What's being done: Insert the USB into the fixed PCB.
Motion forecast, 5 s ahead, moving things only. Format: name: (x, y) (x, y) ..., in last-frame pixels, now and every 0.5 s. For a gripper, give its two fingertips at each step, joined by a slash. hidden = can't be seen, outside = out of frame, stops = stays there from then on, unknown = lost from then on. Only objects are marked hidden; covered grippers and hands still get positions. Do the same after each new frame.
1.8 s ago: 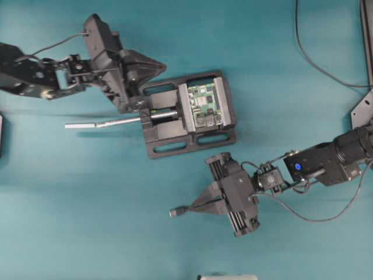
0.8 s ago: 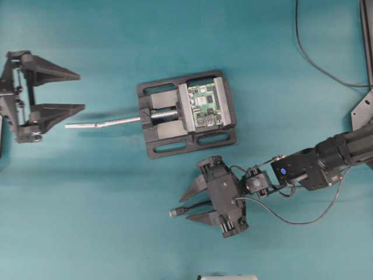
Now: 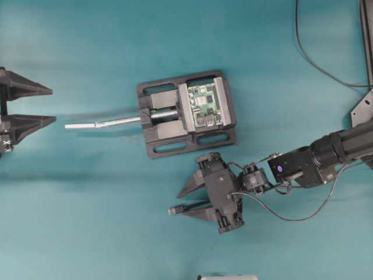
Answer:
black USB cable plug: (178, 209) (177, 207) (177, 206) (178, 208) (179, 211) (192, 201) (207, 177) (219, 160) (232, 151) (230, 150) (230, 143)
robot's left gripper: (55, 88)/(57, 124) (54, 90)/(56, 125) (53, 85)/(57, 120) (53, 83)/(57, 119) (52, 82)/(57, 116) (49, 77)/(55, 111) (44, 79)/(48, 113) stops
robot's right gripper: (190, 221)/(183, 199) (192, 222)/(186, 206) (193, 222)/(188, 206) (195, 224)/(190, 211) (197, 226)/(193, 217) (201, 206)/(200, 196) (216, 174)/(221, 165) (225, 157)/(234, 152) (236, 153)/(247, 150) (234, 153)/(244, 150) (234, 143)/(244, 141)

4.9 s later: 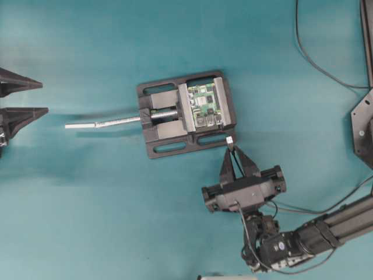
black USB cable plug: (231, 144) (225, 138) (224, 136) (223, 133) (223, 131) stops
robot's right gripper: (234, 146)/(244, 144) (229, 141)/(239, 138) (224, 137)/(235, 134) (226, 136)/(236, 133) (226, 134)/(236, 131) (225, 133)/(235, 130) (225, 132)/(236, 129) (224, 132)/(234, 129) (225, 130)/(235, 127) stops

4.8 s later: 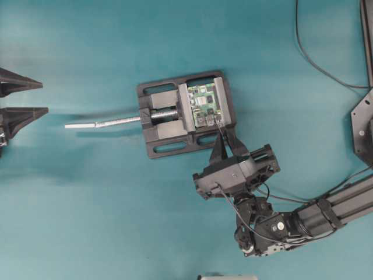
robot's right gripper: (226, 129)/(236, 126) (222, 127)/(232, 124) (220, 126)/(230, 123) (218, 125)/(228, 122) (217, 122)/(228, 119) (217, 119)/(227, 117) (220, 119)/(230, 117) (220, 123)/(230, 121) (216, 128)/(234, 124) (216, 135)/(235, 130) (229, 132)/(247, 125)

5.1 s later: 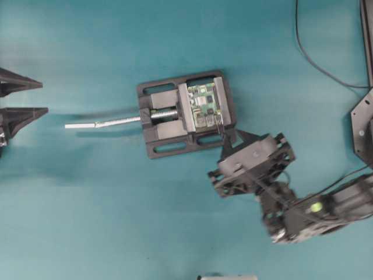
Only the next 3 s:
robot's right gripper: (231, 130)/(249, 122) (256, 104)/(268, 92) (274, 69)/(278, 62) (307, 88)/(309, 84) (311, 99)/(312, 94) (310, 110)/(311, 105) (310, 119)/(310, 114)

